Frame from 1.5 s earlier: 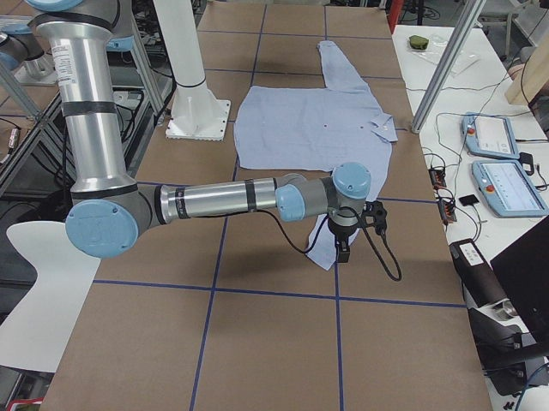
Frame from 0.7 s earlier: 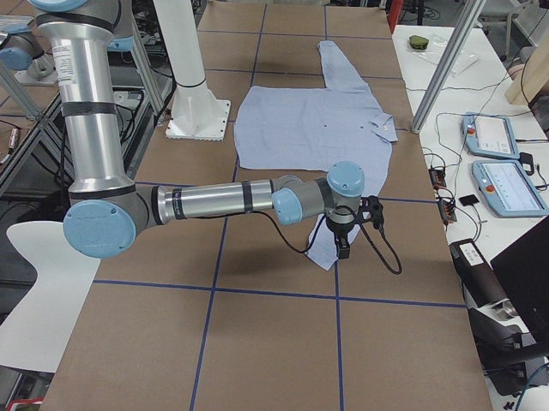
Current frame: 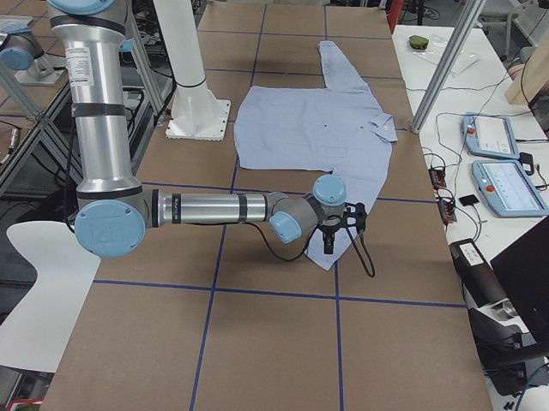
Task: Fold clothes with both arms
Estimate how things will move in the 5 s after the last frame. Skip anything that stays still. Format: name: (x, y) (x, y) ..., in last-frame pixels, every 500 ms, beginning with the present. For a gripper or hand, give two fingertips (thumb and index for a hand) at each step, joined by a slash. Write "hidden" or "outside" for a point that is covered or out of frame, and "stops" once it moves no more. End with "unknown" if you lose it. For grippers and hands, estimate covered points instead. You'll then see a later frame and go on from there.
robot's right gripper: (329, 224)/(328, 249) (328, 223)/(319, 245) (318, 236)/(307, 254) (315, 243)/(304, 259) (316, 244)/(305, 260) (316, 244)/(306, 260) (315, 245)/(307, 258) (312, 249)/(309, 254) (314, 240)/(314, 240) (330, 195)/(330, 195) (337, 144)/(337, 144)

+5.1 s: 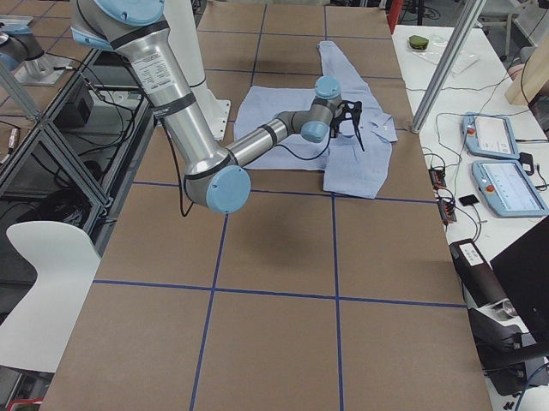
robot's left gripper: outside outside outside outside outside outside outside (320, 2)/(316, 8) (321, 21)/(321, 26) (323, 35)/(323, 39) (319, 43)/(320, 46)
robot's right gripper: (337, 133)/(337, 133) (336, 102)/(336, 102) (334, 90)/(334, 90) (332, 89)/(332, 89) (334, 86)/(334, 86) (337, 85)/(337, 87) (339, 72)/(336, 88) (346, 85)/(340, 102) (348, 99)/(342, 117) (349, 102)/(343, 120) (349, 104)/(343, 122)

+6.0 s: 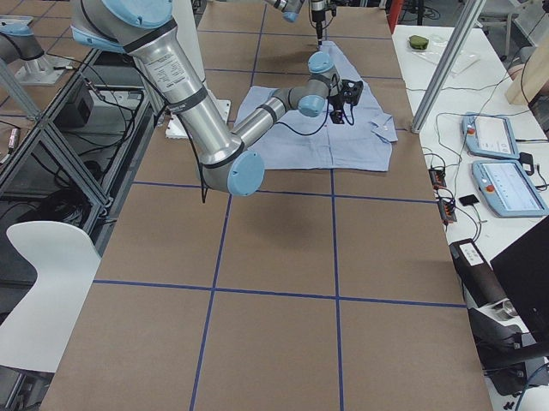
white chair: (48, 295) (48, 295) (48, 295) (48, 295) (46, 301) (42, 311) (38, 320) (43, 301) (53, 266) (62, 231) (65, 212)
hand on the right: outside outside outside (18, 250)/(15, 242) outside outside outside outside outside outside (16, 175)/(28, 177)
robot's left gripper: (319, 42)/(320, 46) (321, 45)/(321, 45) (329, 43)/(329, 43) (348, 48)/(348, 48) (347, 77)/(347, 77) (345, 93)/(345, 93) (341, 106)/(341, 106) (337, 115)/(337, 115) (333, 120)/(335, 122) (328, 110)/(332, 114) (327, 86)/(330, 89)
robot's right gripper: (349, 104)/(343, 123) (349, 105)/(342, 124) (348, 108)/(341, 127) (349, 120)/(343, 139) (350, 134)/(344, 152) (348, 142)/(342, 161) (346, 145)/(340, 164) (340, 151)/(333, 170) (336, 155)/(330, 175) (334, 150)/(326, 170) (305, 141)/(293, 158)

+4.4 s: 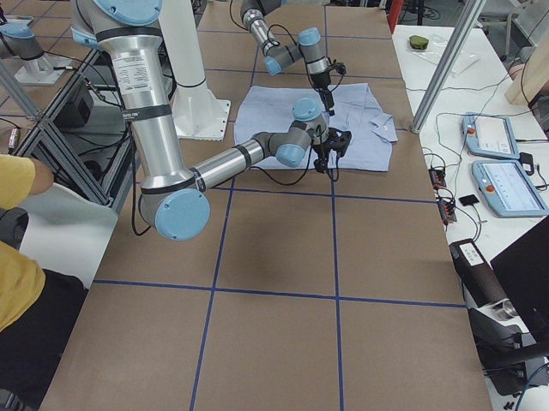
white chair: (62, 235) (65, 212) (63, 215) (62, 225) (62, 221) (62, 216) (63, 211) (79, 187) (96, 160) (103, 149) (110, 138)
green-handled reacher stick: hidden (17, 348) hidden hidden hidden hidden (15, 333) (18, 324) (20, 315) (24, 305) (27, 295)
hand on the right: outside (17, 175)/(30, 176) (10, 176)/(22, 179) outside outside outside outside outside (69, 134)/(75, 131) (84, 119)/(93, 115) (100, 102)/(111, 99)
robot's left gripper: (329, 113)/(333, 117) (326, 90)/(329, 92) (333, 70)/(334, 74) (334, 67)/(334, 70) (333, 66)/(334, 70) (333, 66)/(333, 70) (333, 66)/(333, 70) (333, 66)/(333, 70) (318, 67)/(321, 69) (285, 75)/(289, 78) (265, 83)/(269, 88)
robot's right gripper: (336, 151)/(328, 171) (310, 142)/(299, 160) (270, 140)/(258, 155) (252, 149)/(240, 163) (250, 155)/(238, 167) (249, 157)/(237, 169) (248, 159)/(239, 168) (244, 164)/(244, 164) stops

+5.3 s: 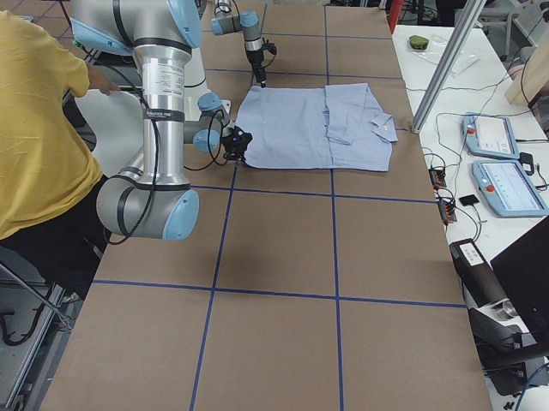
light blue shirt: (314, 128) (314, 128) (314, 128) (313, 128) (312, 126) (310, 125) (307, 123) (307, 122) (311, 122) (318, 122) (325, 122)
green-handled reacher stick: (29, 289) (31, 282) (32, 274) (33, 271) (33, 272) (33, 274) (34, 276) (35, 278) (42, 265) (54, 238) (66, 211)
hand on the right: (109, 93)/(121, 90) (113, 93)/(125, 89) (117, 92)/(129, 87) (120, 91)/(132, 86) (121, 90)/(133, 86) (122, 89)/(134, 85) outside outside outside outside (99, 173)/(107, 178)
hand on the left: outside outside (9, 245)/(3, 252) outside outside outside outside outside outside outside (50, 157)/(41, 165)
robot's left gripper: (260, 83)/(264, 88) (254, 86)/(258, 91) (254, 87)/(258, 92) (255, 90)/(257, 92) (255, 90)/(256, 90) (251, 83)/(251, 83) (246, 77)/(246, 77) (248, 72)/(248, 73) (268, 63)/(268, 63) (277, 55)/(277, 55) (281, 53)/(281, 53)
robot's right gripper: (244, 161)/(244, 161) (244, 162)/(244, 162) (244, 162)/(244, 162) (244, 162)/(244, 162) (244, 162)/(244, 162) (242, 155)/(242, 155) (235, 148)/(235, 148) (242, 142)/(242, 142) (265, 138)/(265, 138) (280, 135)/(280, 135) (288, 130)/(288, 131)

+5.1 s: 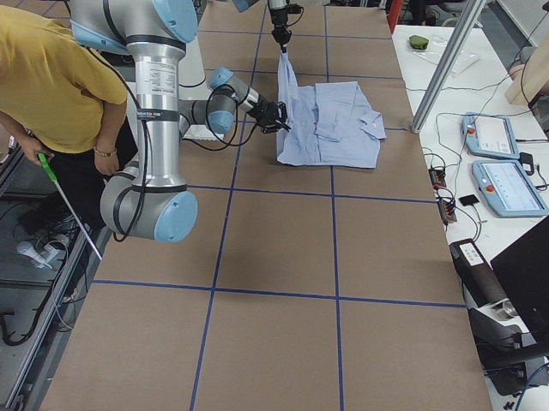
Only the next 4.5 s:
light blue shirt: (327, 122) (330, 121) (334, 120) (339, 120) (342, 121) (345, 122) stops
green-handled reacher stick: (70, 205) (76, 238) (71, 252) (71, 255) (93, 228) (115, 202) (113, 200) stops
hand on the right: (99, 173)/(107, 178) (96, 206)/(101, 211) (93, 198)/(95, 204) (93, 186)/(93, 194) (100, 182)/(102, 190) (107, 177)/(111, 187) (105, 175)/(110, 186) stops
hand on the left: (50, 157)/(41, 165) (75, 188)/(64, 192) (85, 184)/(78, 188) (93, 178)/(88, 183) (100, 176)/(97, 182) (108, 174)/(105, 182) (107, 172)/(103, 179) stops
robot's left gripper: (284, 54)/(284, 54) (308, 59)/(308, 59) (326, 53)/(326, 53) (337, 60)/(337, 60) (351, 69)/(351, 69) (360, 75)/(361, 75) (361, 77)/(361, 77) (361, 78)/(362, 78) (361, 78)/(363, 78) (364, 73)/(367, 74)
robot's right gripper: (290, 130)/(290, 130) (311, 130)/(311, 130) (333, 129)/(333, 129) (346, 139)/(346, 139) (354, 150)/(354, 150) (359, 155)/(359, 155) (367, 158)/(367, 158) (373, 160)/(373, 160) (374, 161)/(373, 161) (377, 151)/(373, 155)

